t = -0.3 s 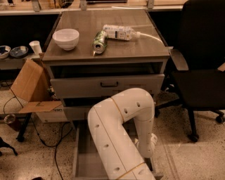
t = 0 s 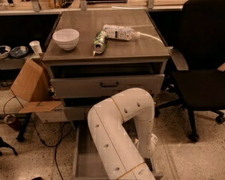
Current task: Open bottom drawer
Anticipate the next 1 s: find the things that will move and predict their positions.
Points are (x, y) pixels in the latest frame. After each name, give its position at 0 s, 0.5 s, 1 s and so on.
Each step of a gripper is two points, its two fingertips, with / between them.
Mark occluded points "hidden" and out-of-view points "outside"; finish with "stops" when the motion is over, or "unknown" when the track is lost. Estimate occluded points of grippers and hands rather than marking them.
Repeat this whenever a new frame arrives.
robot gripper with yellow fingers: (133, 165)/(136, 143) (135, 163)/(137, 139) (130, 156)/(131, 131)

